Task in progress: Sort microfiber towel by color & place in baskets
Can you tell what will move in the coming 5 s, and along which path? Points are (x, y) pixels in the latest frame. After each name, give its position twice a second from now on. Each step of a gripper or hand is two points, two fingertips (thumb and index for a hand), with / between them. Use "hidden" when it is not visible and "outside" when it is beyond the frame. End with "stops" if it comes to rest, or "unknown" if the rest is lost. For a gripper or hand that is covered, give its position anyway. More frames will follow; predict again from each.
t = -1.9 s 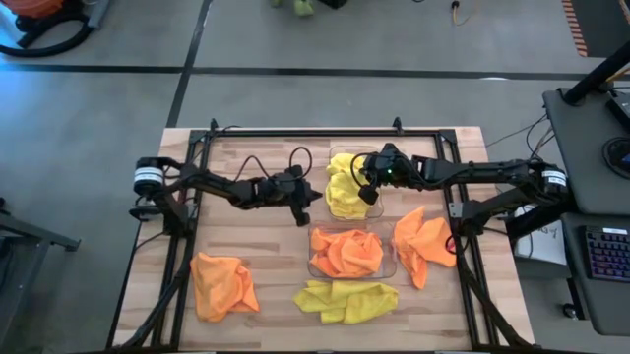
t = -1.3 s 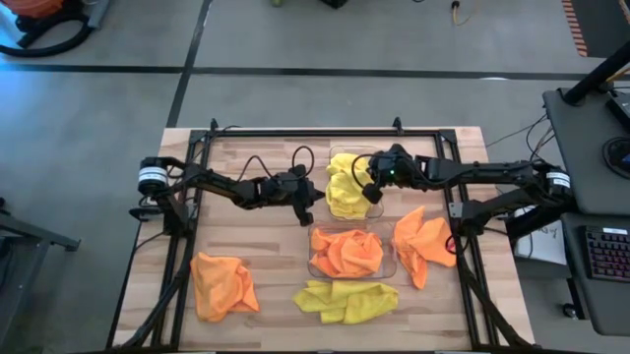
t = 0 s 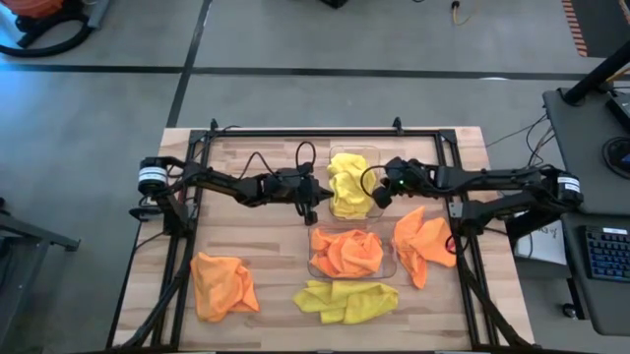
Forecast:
robot's left gripper: (333, 195)/(333, 195) (331, 196)/(331, 196) (329, 196)/(329, 196) (329, 195)/(329, 195) (325, 193)/(326, 194) (321, 188)/(322, 194) (315, 186)/(316, 193) stops
robot's right gripper: (381, 180)/(381, 180) (376, 179)/(376, 179) (375, 181)/(375, 180) (376, 178)/(376, 178) (376, 173)/(376, 173) (363, 171)/(363, 171) (338, 171)/(338, 171) (335, 181)/(335, 181) (332, 185)/(332, 185) (332, 183)/(332, 183) (333, 177)/(333, 177)

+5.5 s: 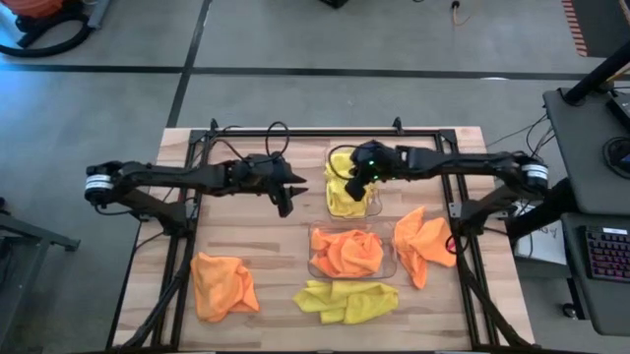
orange microfiber towel: (222, 286) (222, 286) (222, 286) (222, 286) (222, 286) (222, 286) (222, 286) (227, 284) (281, 255) (311, 254) (334, 229)
robot's left gripper: (306, 182)/(308, 189) (277, 207)/(279, 213) (252, 252)/(254, 258) (235, 259)/(236, 266) (234, 259)/(235, 266) (234, 257)/(236, 273) (233, 261)/(235, 269) (239, 266)/(239, 266) (275, 252)/(275, 252) (300, 245)/(300, 245) (334, 218)/(334, 218)
robot's right gripper: (349, 172)/(349, 172) (368, 178)/(368, 178) (367, 191)/(367, 191) (367, 192)/(367, 192) (363, 195)/(363, 195) (362, 197)/(362, 197) (362, 202)/(362, 202) (363, 205)/(363, 205) (366, 213)/(366, 213) (367, 219)/(367, 219) (378, 209)/(378, 209)

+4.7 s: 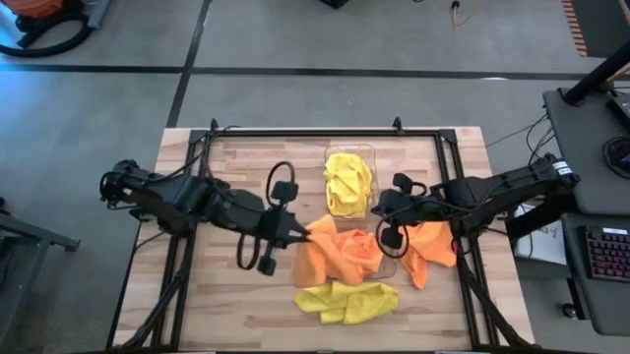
orange microfiber towel: (323, 254) (339, 223) (345, 236) (340, 235) (337, 240) (336, 242) stops
robot's left gripper: (314, 238)/(314, 238) (341, 213)/(341, 213) (344, 217)/(344, 217) (344, 230)/(344, 230) (335, 262)/(335, 262) (323, 270)/(323, 270) (324, 262)/(322, 268) (317, 254)/(312, 267) (306, 233)/(303, 247) (315, 218)/(316, 230) (311, 210)/(315, 221)
robot's right gripper: (372, 212)/(372, 212) (382, 206)/(382, 206) (384, 206)/(384, 206) (382, 205)/(382, 205) (374, 210)/(374, 209) (357, 219)/(357, 219) (340, 237)/(340, 237) (339, 242)/(339, 242) (342, 243)/(342, 243) stops

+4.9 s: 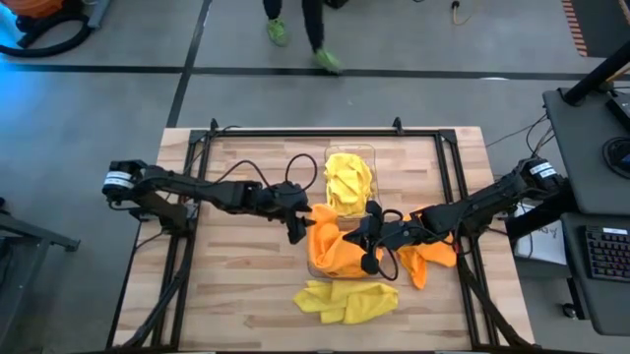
hand on the left: outside outside (391, 57)/(387, 65) (403, 54)/(396, 60) (436, 48)/(430, 52) (429, 36)/(423, 39) (400, 18)/(395, 21) (396, 4)/(392, 7) outside outside outside
hand on the right: outside outside outside (501, 37)/(504, 43) (529, 44)/(532, 51) (509, 49)/(512, 57) (458, 55)/(462, 63) (400, 56)/(404, 63) (336, 33)/(340, 40) (328, 16)/(334, 22) outside
robot's left gripper: (311, 211)/(315, 222) (306, 209)/(311, 220) (312, 218)/(315, 228) (316, 222)/(316, 223) (322, 230)/(322, 230) (327, 231)/(327, 231) (327, 235)/(327, 235) (323, 242)/(323, 242) (324, 242)/(324, 242) (326, 239)/(325, 241) (325, 227)/(320, 243)
robot's right gripper: (343, 238)/(343, 238) (343, 238)/(343, 238) (343, 238)/(343, 238) (343, 238)/(343, 238) (340, 234)/(340, 234) (331, 243)/(331, 243) (329, 236)/(329, 236) (332, 235)/(332, 235) (336, 232)/(336, 232) (326, 239)/(326, 239) (330, 247)/(330, 247)

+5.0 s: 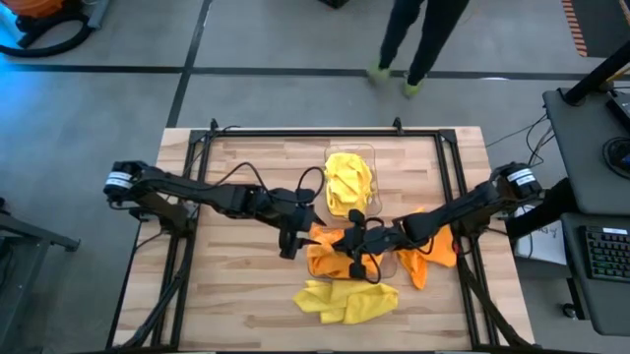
orange microfiber towel: (422, 244) (422, 244) (422, 244) (422, 244) (422, 244) (422, 244) (422, 244) (422, 244) (422, 244) (421, 244) (406, 219)
robot's left gripper: (325, 227)/(320, 243) (324, 226)/(319, 243) (323, 226)/(319, 243) (322, 225)/(318, 242) (320, 224)/(317, 241) (320, 224)/(317, 241) (315, 222)/(311, 239) (303, 214)/(300, 231) stops
robot's right gripper: (330, 247)/(330, 247) (330, 248)/(330, 248) (330, 246)/(330, 246) (336, 242)/(336, 241) (349, 241)/(349, 232) (387, 241)/(389, 230) (418, 243)/(422, 233) (416, 246)/(419, 235) (412, 247)/(414, 239) (415, 240)/(415, 240) (412, 206)/(412, 206)

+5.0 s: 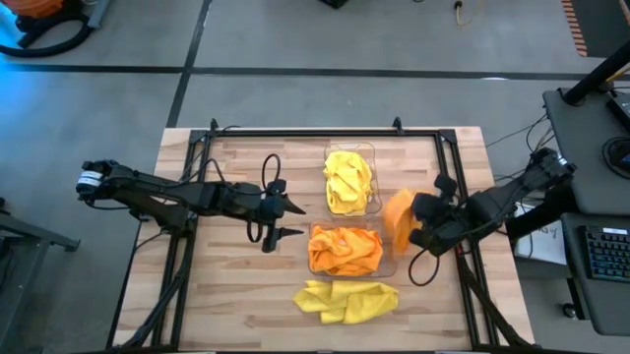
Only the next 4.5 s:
orange microfiber towel: (406, 219) (389, 208) (362, 229) (354, 244) stops
robot's right gripper: (412, 206)/(412, 206) (391, 195)/(391, 195) (368, 210)/(368, 210) (353, 238)/(353, 237) (365, 228)/(365, 227) (376, 212)/(376, 212) (360, 239)/(360, 239) (352, 255)/(352, 254) (357, 256)/(358, 256) (362, 259)/(363, 255)

